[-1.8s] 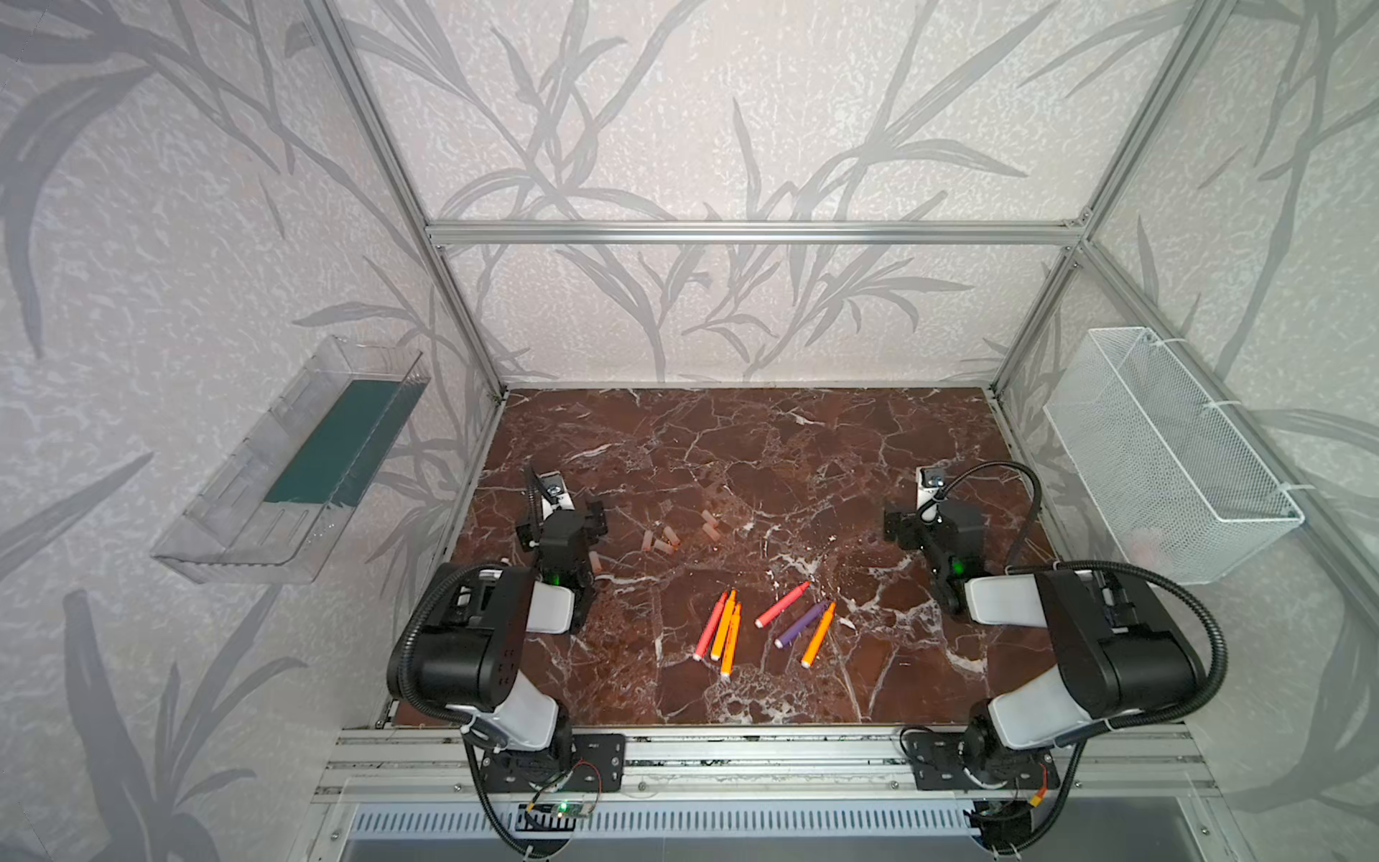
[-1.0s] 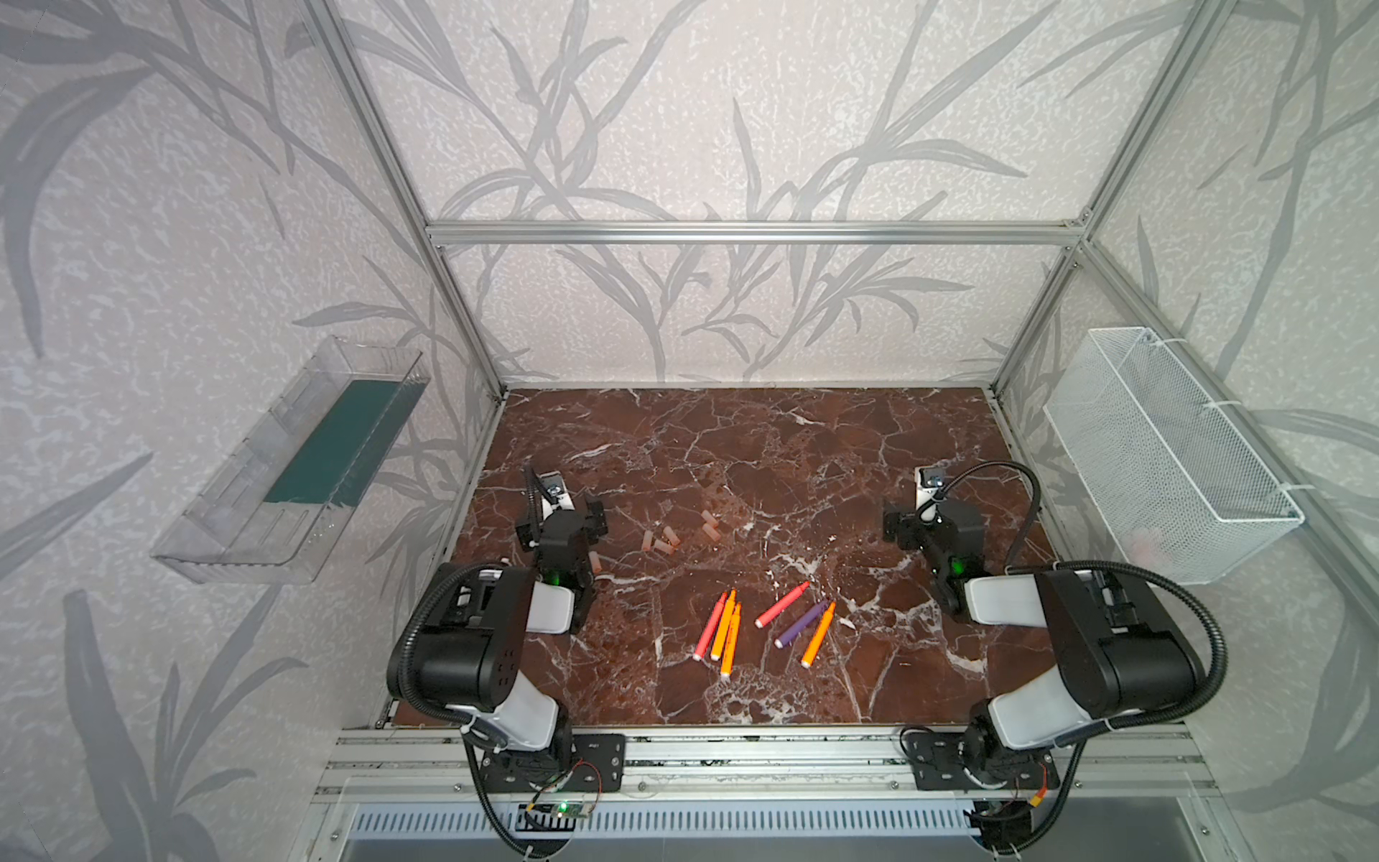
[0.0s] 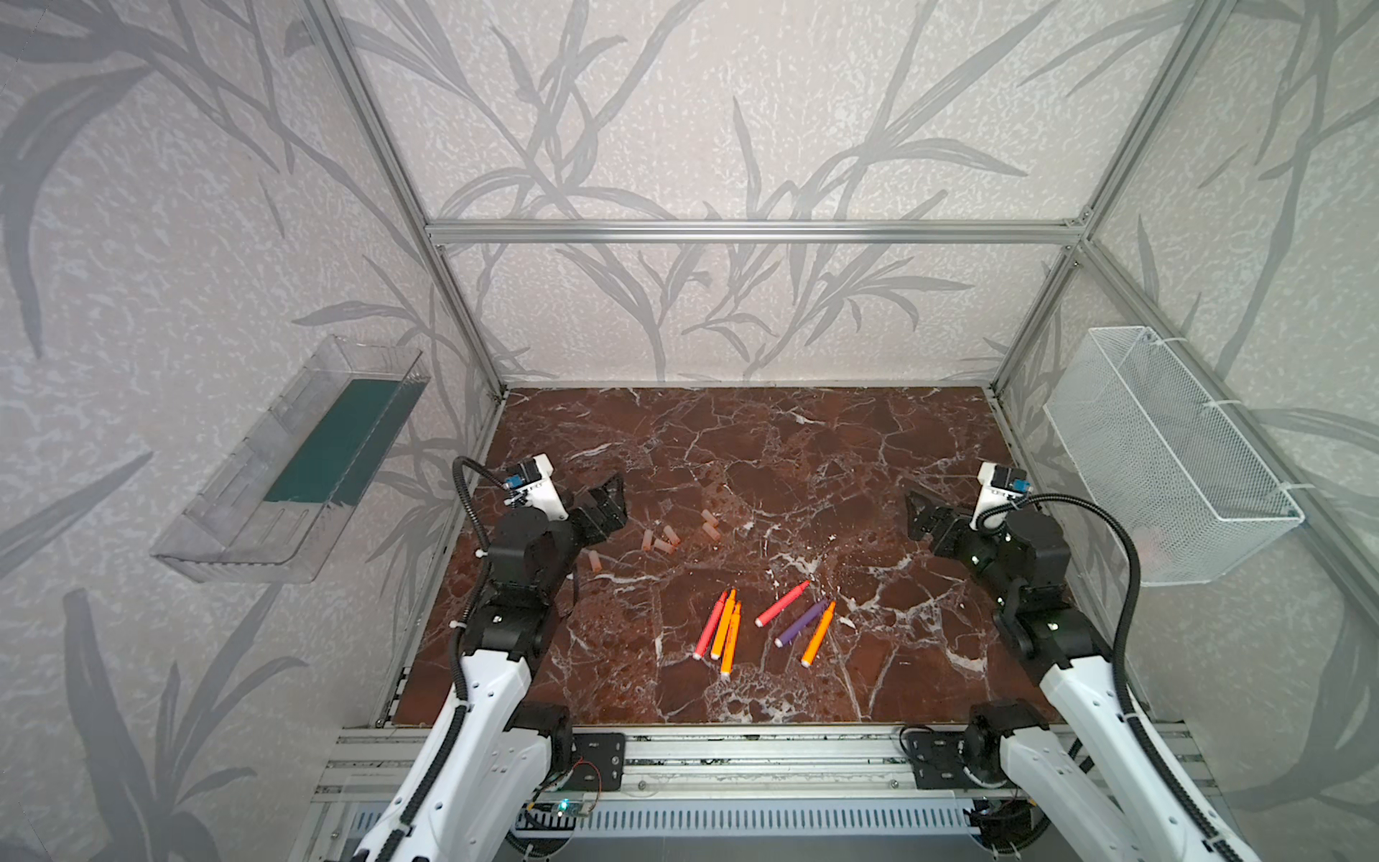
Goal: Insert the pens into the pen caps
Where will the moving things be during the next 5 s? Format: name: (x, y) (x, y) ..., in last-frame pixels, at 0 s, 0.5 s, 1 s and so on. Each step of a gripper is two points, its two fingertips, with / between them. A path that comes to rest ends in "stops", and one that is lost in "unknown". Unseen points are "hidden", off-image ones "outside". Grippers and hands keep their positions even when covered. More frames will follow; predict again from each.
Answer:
pink pen: (782, 606) (782, 606) (782, 606) hidden hidden hidden hidden hidden (778, 571) stops
robot's left gripper: (571, 495)/(615, 477) (603, 514)/(636, 503) (734, 596)/(766, 612) (756, 593)/(781, 607) (759, 601)/(780, 614) (758, 604)/(773, 615) (764, 598)/(768, 601) (763, 577)/(768, 580) (767, 587)/(772, 590) stops
robot's right gripper: (906, 494)/(951, 504) (896, 501)/(934, 514) (896, 510)/(935, 521) (894, 519)/(934, 531) (890, 521)/(931, 533) (891, 523)/(932, 534) (890, 523)/(930, 538) (841, 538)/(876, 545) (805, 550)/(837, 557) (782, 547)/(802, 553) (775, 546)/(779, 548)

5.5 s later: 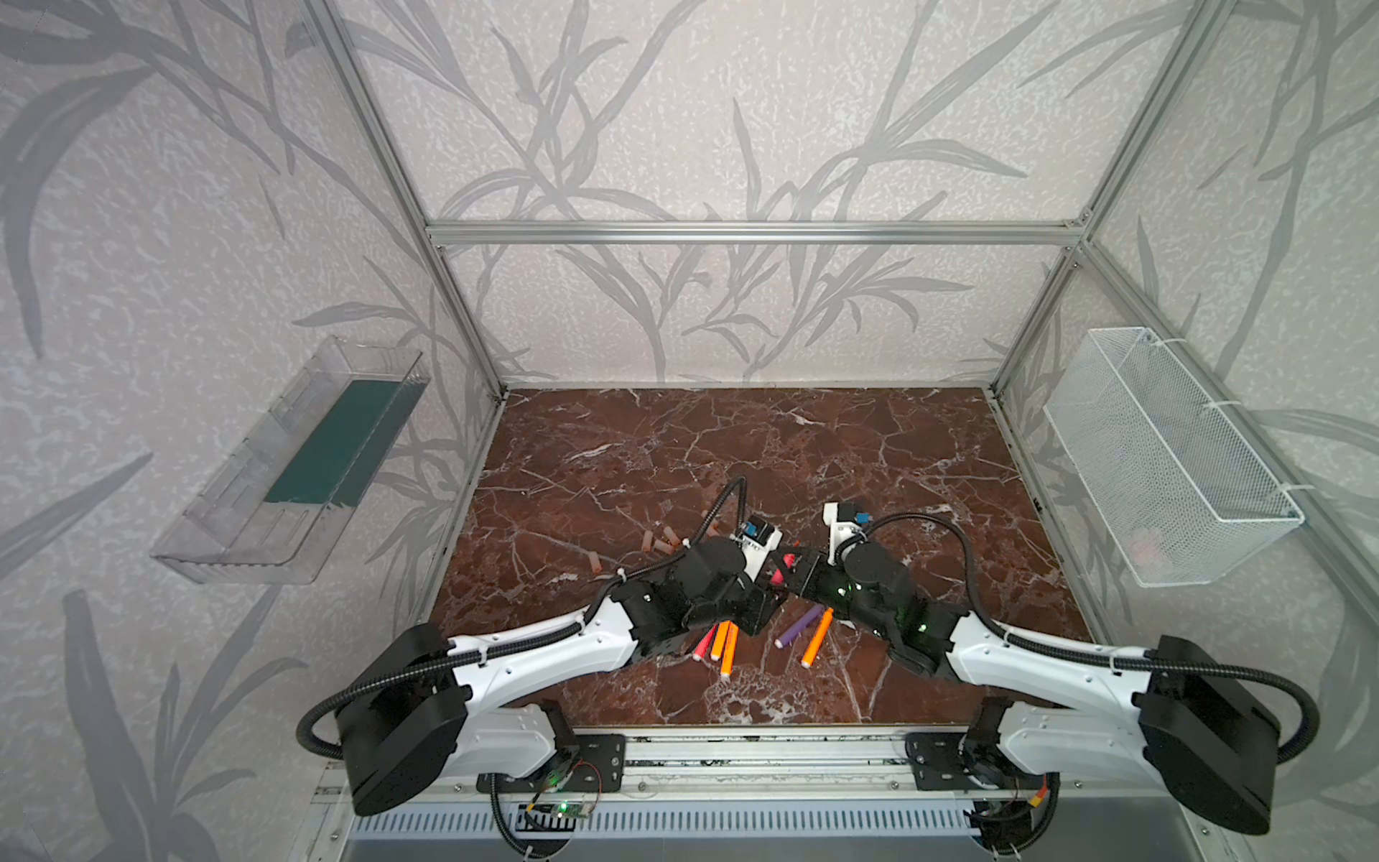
pink pen: (778, 578) (780, 578) (782, 578) (779, 578) (687, 557) (625, 560) stops
robot's left gripper: (771, 583)/(788, 594) (773, 582)/(790, 592) (775, 583)/(789, 592) (781, 586)/(786, 589) (695, 557)/(701, 558) (618, 570)/(625, 569) stops
robot's right gripper: (772, 551)/(776, 553) (774, 554)/(777, 555) (776, 555)/(779, 557) (769, 557)/(771, 559) (768, 537)/(790, 545) (744, 527)/(777, 526) (706, 518)/(725, 512) (698, 528)/(716, 520) stops

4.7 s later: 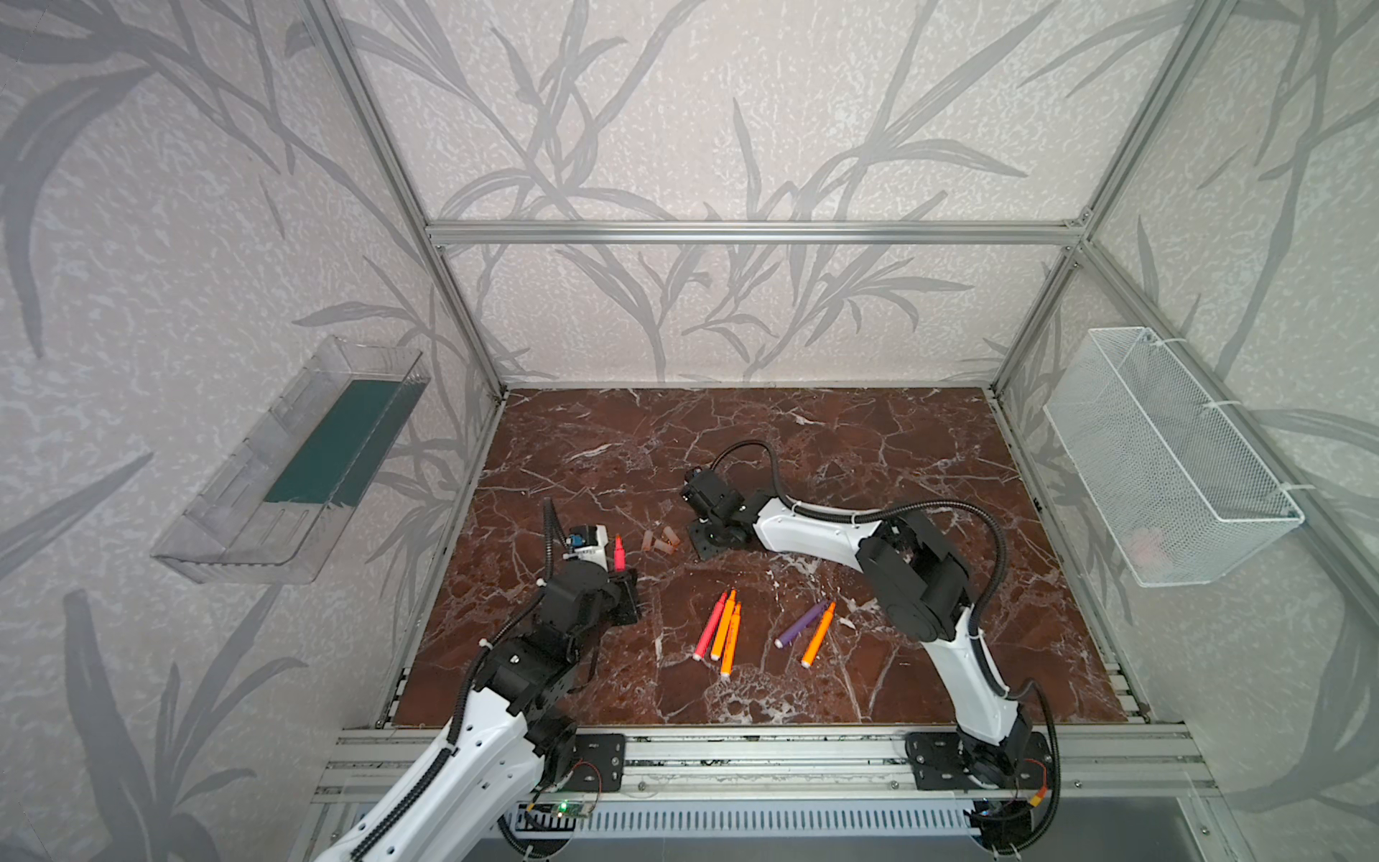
pink pen: (621, 567) (619, 567) (621, 566) (634, 562) (721, 592) (774, 596) (784, 590) (784, 585) (781, 582) (775, 580) (769, 584)
robot's left gripper: (626, 575)/(632, 574) (625, 575)/(632, 574) (626, 574)/(632, 573) (642, 573)/(648, 572) (731, 601)/(737, 604) (785, 601)/(790, 604) (796, 599)/(801, 602) (794, 592)/(799, 595) (792, 588)/(797, 591) (784, 584)/(789, 587) (781, 586)/(786, 589)
robot's right gripper: (698, 536)/(711, 529) (699, 533)/(710, 528) (699, 531)/(705, 528) (719, 535)/(724, 533) (800, 524)/(805, 524) (825, 526)/(830, 527) (792, 518)/(796, 519) (800, 528)/(803, 528) (794, 530)/(797, 531) (783, 539)/(786, 540) (780, 549)/(782, 549)

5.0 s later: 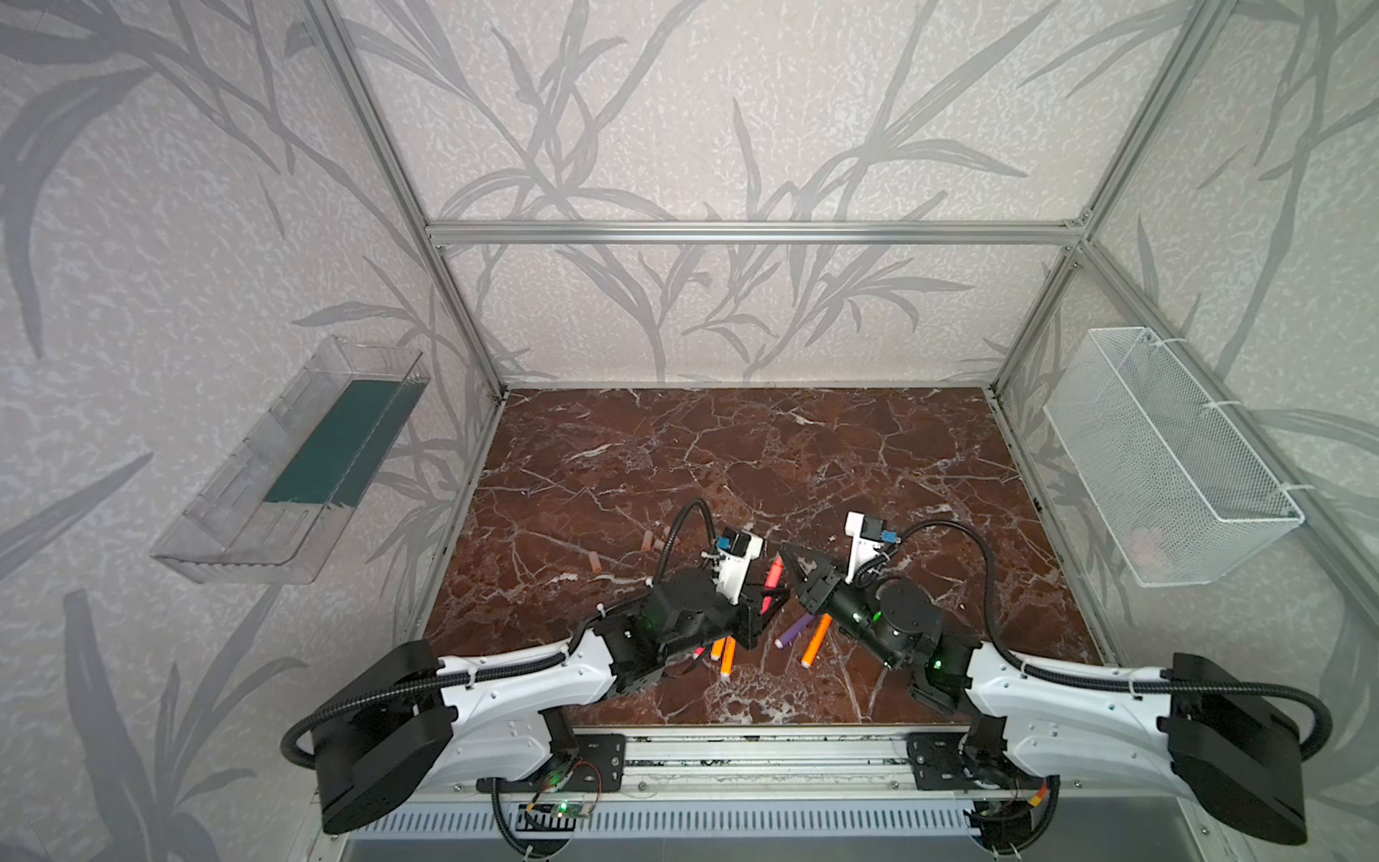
robot's right gripper: (780, 549)/(782, 549) (778, 547)/(780, 546) (765, 562)/(778, 559) (790, 546)/(821, 542) (771, 531)/(799, 531) (758, 537)/(762, 537) (759, 536)/(763, 535) (757, 527)/(762, 527) (756, 534)/(761, 534) (750, 542)/(755, 542) (749, 542)/(754, 542)

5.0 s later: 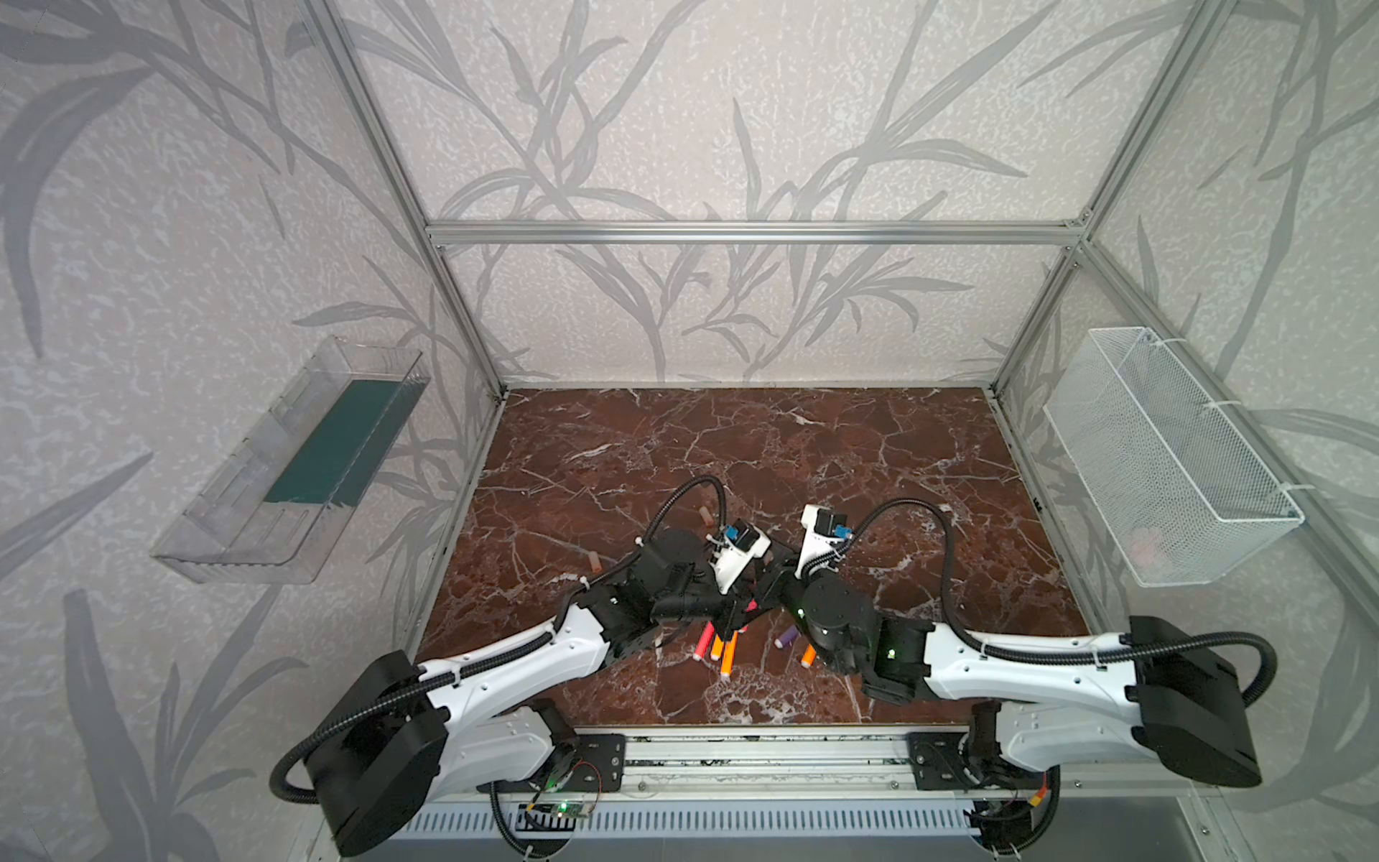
pink pen: (754, 586) (745, 539) (748, 546) (751, 554) (753, 561) (763, 570) (782, 582) stops
translucent pink pen cap: hidden (748, 509) (751, 516) (754, 524) (758, 532) (761, 537) hidden (778, 554) stops
robot's left gripper: (773, 589)/(776, 593) (763, 543)/(768, 547) (765, 550)/(770, 554) (772, 560)/(777, 564) (771, 565)/(775, 569) (754, 556)/(782, 580) (678, 552)/(723, 561) (640, 562)/(689, 561) (631, 579)/(680, 577) (646, 593)/(687, 594) (638, 611)/(680, 612)
robot's right gripper: (749, 542)/(755, 542) (742, 568)/(761, 562) (775, 543)/(799, 535) (737, 544)/(757, 536) (735, 535)/(747, 532) (763, 529)/(769, 528) (788, 550)/(795, 551) (773, 550)/(782, 551) (768, 513)/(788, 516) (774, 459)/(803, 469) (766, 431)/(790, 447)

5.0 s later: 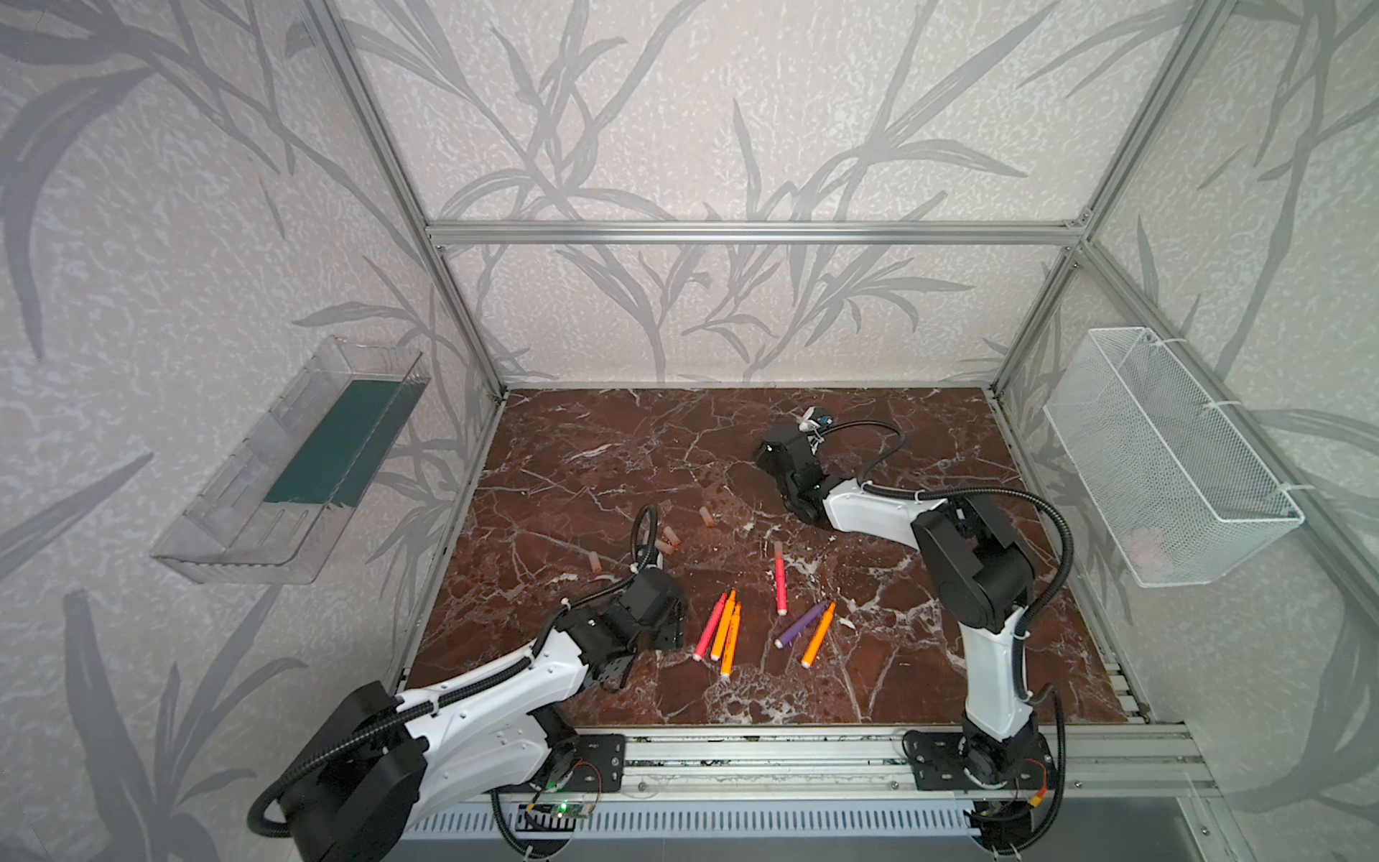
pink pen: (709, 625) (709, 625) (709, 625) hidden hidden hidden hidden (736, 553) (750, 560) stops
robot's left gripper: (638, 612)/(680, 613) (656, 611)/(693, 616) (683, 614)/(716, 623) (684, 622)/(714, 632) (694, 624)/(715, 630) (699, 622)/(706, 624) (697, 581)/(703, 582) (736, 560)/(742, 562) (749, 565)/(754, 567) stops
robot's right gripper: (766, 432)/(790, 448) (775, 431)/(794, 447) (774, 430)/(793, 444) (791, 436)/(811, 450) (798, 446)/(820, 459) (801, 453)/(822, 466) (803, 473)/(828, 485) (764, 540)/(788, 541) (745, 541)/(758, 544) (748, 537)/(752, 538) (743, 533)/(746, 535)

